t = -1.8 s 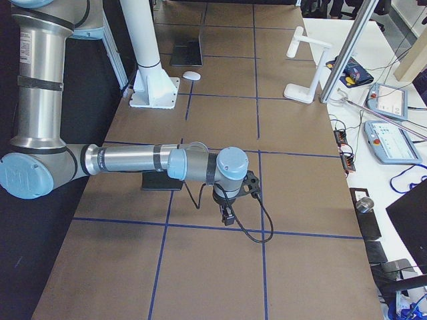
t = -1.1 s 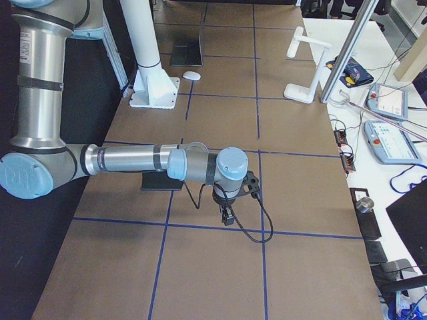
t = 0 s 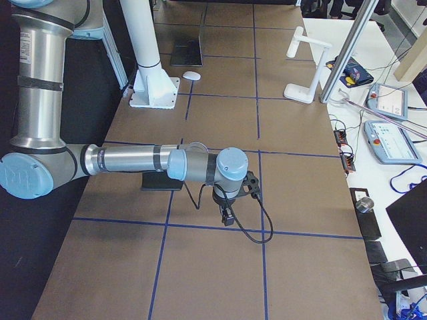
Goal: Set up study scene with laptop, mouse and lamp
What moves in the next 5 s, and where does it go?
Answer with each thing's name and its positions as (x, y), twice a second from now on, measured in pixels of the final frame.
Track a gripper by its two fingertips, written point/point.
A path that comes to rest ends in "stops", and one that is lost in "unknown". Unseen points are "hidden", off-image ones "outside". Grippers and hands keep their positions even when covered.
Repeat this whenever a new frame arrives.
robot's left gripper: outside outside outside outside (215, 1)/(218, 4) (203, 7)/(211, 12) (196, 13)/(207, 18) (192, 18)/(204, 21) (190, 24)/(201, 27) (193, 25)/(199, 27) (204, 20)/(205, 20)

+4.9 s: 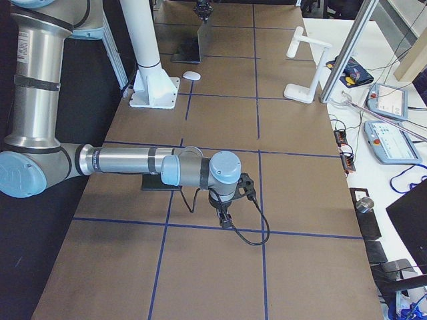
grey open laptop: (192, 46) (205, 49) (219, 52) (226, 64) (233, 78) (239, 91) (242, 93) stops
robot's left gripper: (203, 21)/(204, 21) (214, 16)/(215, 16) (227, 23)/(228, 23) (244, 34)/(245, 33) (249, 49)/(250, 49) (254, 63)/(255, 63) (257, 67)/(258, 67) (259, 67)/(260, 67) (258, 67)/(263, 66) (254, 64)/(264, 63) (243, 54)/(252, 54)
robot's right gripper: (215, 201)/(223, 223) (215, 201)/(224, 223) (215, 202)/(224, 224) (215, 202)/(223, 224) (215, 202)/(223, 224) (215, 203)/(223, 225) (215, 203)/(223, 225) (215, 202)/(223, 225) (215, 203)/(223, 225) (215, 201)/(223, 224) (220, 194)/(225, 216)

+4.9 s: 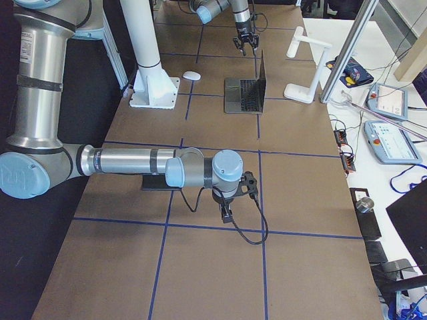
black mouse pad: (162, 180) (162, 180) (162, 180) (162, 180) (162, 180) (162, 180) (162, 180) (163, 178) (166, 173) (169, 168) (183, 158)
robot's left gripper: (244, 55)/(254, 54) (227, 56)/(239, 56) (211, 54)/(221, 57) (200, 57)/(207, 62) (197, 56)/(200, 62) (196, 53)/(197, 60) stops
robot's right gripper: (219, 195)/(225, 217) (220, 183)/(221, 204) (203, 179)/(201, 198) (186, 177)/(183, 196) (179, 180)/(176, 198) (174, 180)/(172, 197) (172, 179)/(170, 195) (171, 182)/(170, 193) (170, 185)/(170, 185) (176, 177)/(176, 177) (204, 157)/(204, 157)

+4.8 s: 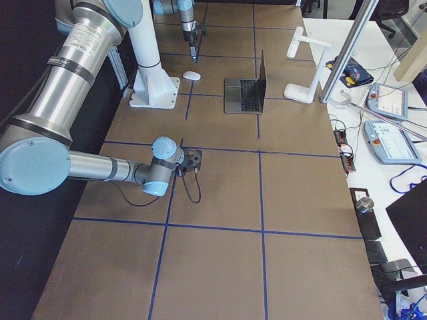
black mouse pad: (171, 165) (198, 150) (224, 134) (241, 126) (246, 126) (247, 128) stops
robot's left gripper: (193, 54)/(194, 60) (194, 54)/(195, 60) (195, 54)/(195, 60) (196, 53)/(194, 60) (196, 54)/(193, 61) (195, 60)/(189, 68) (194, 66)/(187, 74) (194, 68)/(187, 76) stops
robot's right gripper: (189, 166)/(189, 166) (219, 147)/(219, 148) (244, 134)/(244, 134) (256, 126)/(256, 126) (258, 124)/(257, 128) (265, 119)/(261, 134) (267, 122)/(263, 139) stops

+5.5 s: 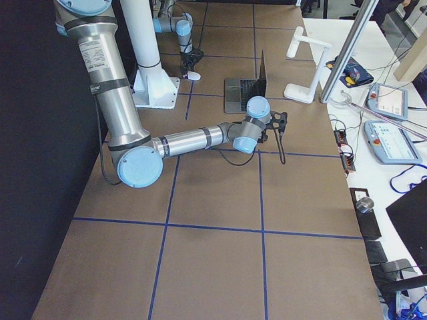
white computer mouse: (191, 75) (192, 75) (198, 79) (207, 86) (217, 94) (229, 108) (240, 122) (246, 123) (246, 124) (246, 125) hidden
robot's left gripper: (191, 71)/(185, 77) (191, 71)/(186, 76) (194, 71)/(189, 76) (202, 78)/(199, 83) (215, 90)/(213, 96) (229, 108)/(227, 115) (237, 118)/(236, 125) (243, 120)/(242, 127) stops
robot's right gripper: (266, 121)/(263, 139) (265, 121)/(261, 139) (263, 125)/(260, 143) (261, 136)/(258, 155) (258, 145)/(255, 164) (256, 147)/(253, 167) (256, 147)/(253, 167) (256, 147)/(253, 167) (256, 147)/(253, 166) (256, 145)/(253, 165) (256, 142)/(253, 162)

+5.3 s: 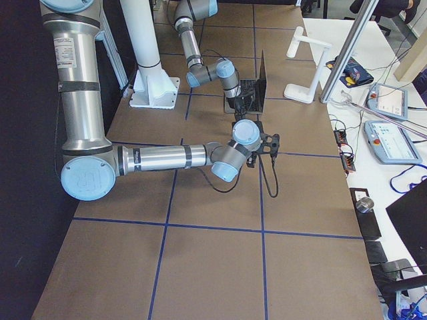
robot's left gripper: (243, 117)/(242, 127) (235, 108)/(234, 117) (229, 95)/(228, 102) (229, 69)/(226, 74) (238, 44)/(235, 49) (247, 18)/(242, 25) outside/(243, 1) outside outside stops
robot's right gripper: (257, 142)/(254, 162) (257, 142)/(254, 162) (258, 143)/(255, 163) (263, 145)/(260, 165) (268, 157)/(267, 178) (260, 179)/(263, 201) (248, 194)/(253, 216) (240, 200)/(244, 224) (227, 209)/(232, 232) (221, 207)/(226, 230) (217, 200)/(222, 223)

